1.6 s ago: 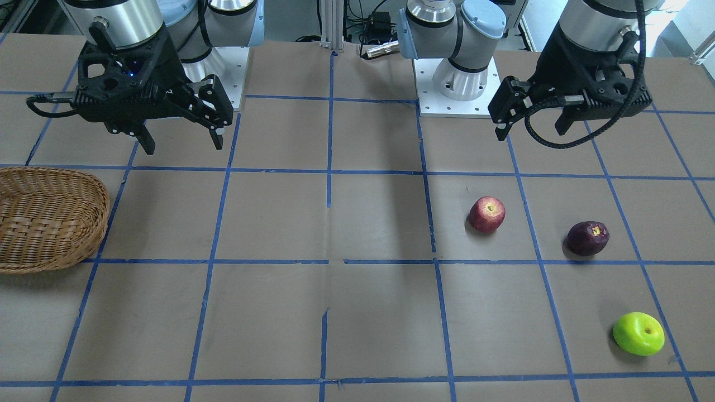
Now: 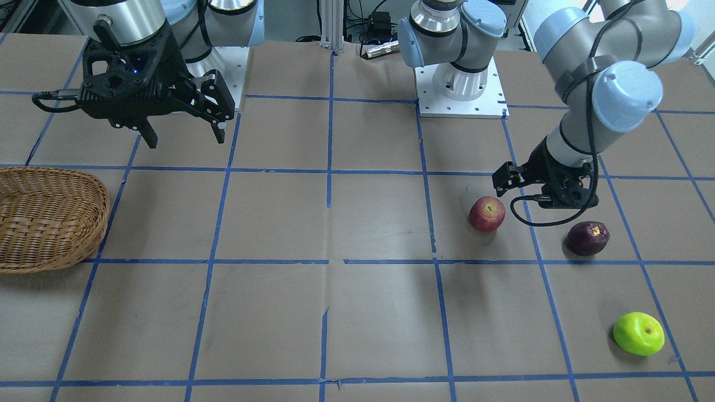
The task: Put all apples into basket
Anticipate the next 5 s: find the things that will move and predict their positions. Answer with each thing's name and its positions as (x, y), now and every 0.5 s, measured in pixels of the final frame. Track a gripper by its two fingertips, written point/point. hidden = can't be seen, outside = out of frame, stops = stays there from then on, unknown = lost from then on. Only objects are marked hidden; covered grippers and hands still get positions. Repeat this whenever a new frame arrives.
red apple: (486, 214) (487, 215) (489, 216) (461, 220) (398, 228) (363, 238) (338, 248) (332, 250) stops
robot's left gripper: (540, 192)/(498, 192) (512, 201)/(475, 200) (506, 210)/(471, 211) (504, 216)/(475, 218) (422, 217)/(390, 223) (360, 232)/(329, 238) (349, 249)/(311, 255) (447, 255)/(404, 257) (586, 236)/(542, 236) (631, 231)/(591, 230) (626, 241)/(589, 241)
robot's right gripper: (220, 140)/(159, 144) (219, 142)/(158, 145) (217, 130)/(157, 129) (204, 142)/(140, 141) (206, 152)/(144, 151) (209, 153)/(148, 152) (215, 155)/(155, 156) (232, 162)/(177, 163) (300, 210)/(253, 211) (349, 238)/(308, 239) (352, 251)/(313, 252)

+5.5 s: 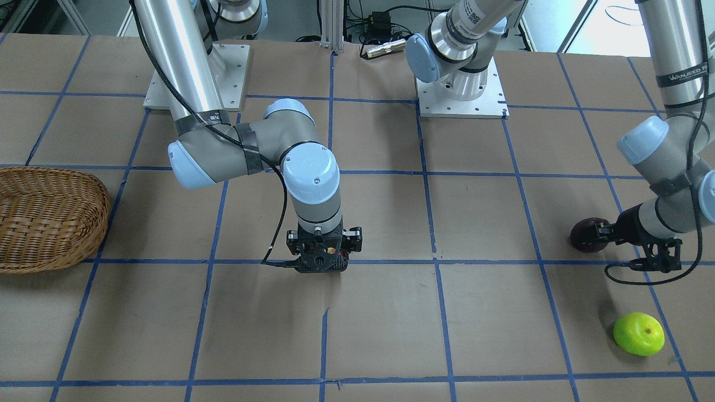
red apple: (332, 250) (195, 251) (99, 252) hidden hidden hidden hidden hidden hidden hidden hidden
dark purple apple: (590, 234) (591, 234) (587, 232) (574, 228) (479, 246) (384, 265) (344, 279) (334, 289) (335, 292) (336, 296) (332, 298)
robot's left gripper: (612, 241)/(577, 242) (606, 240)/(572, 241) (604, 238)/(576, 239) (596, 233)/(562, 234) (477, 246)/(440, 253) (400, 260)/(363, 267) (362, 279)/(325, 283) (353, 287)/(311, 290) (430, 280)/(385, 282) (564, 262)/(521, 263) (643, 264)/(603, 264)
robot's right gripper: (343, 255)/(311, 257) (236, 258)/(198, 260) (81, 247)/(40, 250) outside outside outside (27, 216)/outside (133, 228)/(83, 227) (217, 249)/(170, 243) (298, 275)/(252, 265) (354, 290)/(310, 280)

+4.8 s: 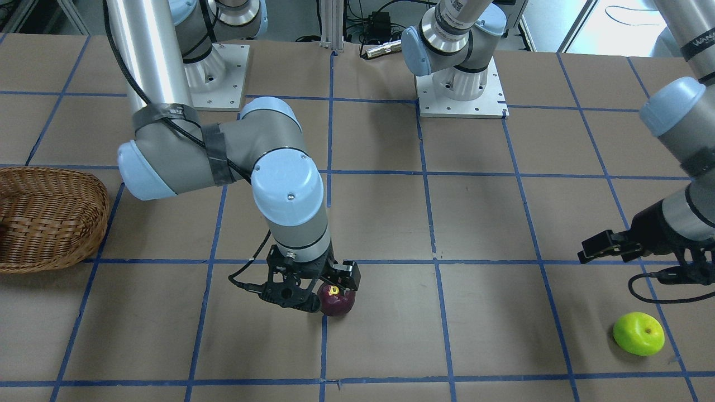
dark purple apple: (336, 298) (325, 299) (314, 299) (305, 299) hidden hidden hidden hidden hidden (17, 219) (17, 219)
green apple: (638, 334) (638, 334) (638, 334) (625, 331) (546, 316) (468, 300) (391, 284) (366, 278) (341, 271) (316, 264) (324, 265)
robot's left gripper: (621, 259)/(581, 260) (668, 283)/(625, 283) (664, 316)/(624, 316) (657, 334)/(620, 334) (657, 336)/(622, 337) (550, 315)/(512, 320) (406, 273)/(367, 280) (344, 259)/(307, 265) (345, 260)/(305, 266) (388, 269)/(339, 272) (488, 186)/(428, 185)
robot's right gripper: (341, 289)/(296, 278) (363, 296)/(320, 287) (351, 300)/(313, 292) (305, 299)/(266, 292) (163, 245)/(119, 243) (40, 210)/outside (13, 214)/outside (16, 207)/outside (90, 207)/(42, 211) (189, 226)/(144, 222) (276, 250)/(232, 243)

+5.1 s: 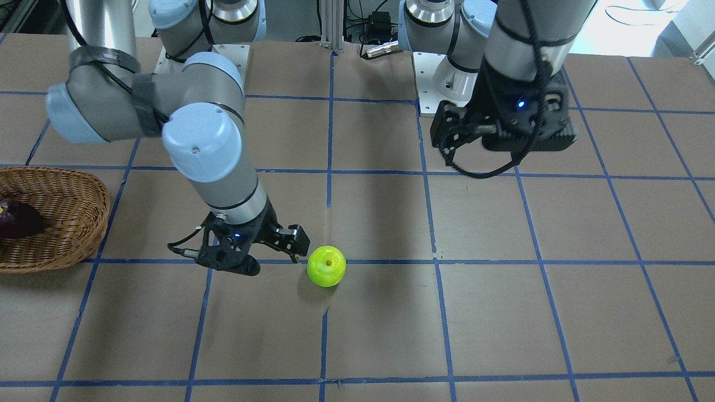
green apple: (326, 266) (326, 267) (325, 268) (311, 269) (253, 261) (107, 232) (47, 214) stops
robot's left gripper: (510, 164)/(449, 165) (565, 112)/(507, 117) (540, 118)/(482, 122) (550, 123)/(492, 126) (548, 125)/(491, 129) (554, 123)/(496, 128) (551, 123)/(494, 127) (549, 122)/(492, 127) (550, 124)/(493, 129) (550, 125)/(494, 130) (551, 129)/(495, 135)
robot's right gripper: (292, 256)/(247, 248) (335, 268)/(291, 262) (344, 274)/(303, 270) (344, 271)/(309, 269) (284, 270)/(244, 269) (129, 241)/(85, 243) (62, 215)/(22, 216) (57, 214)/(10, 215) (42, 206)/outside (98, 191)/(38, 185) (194, 182)/(134, 175)

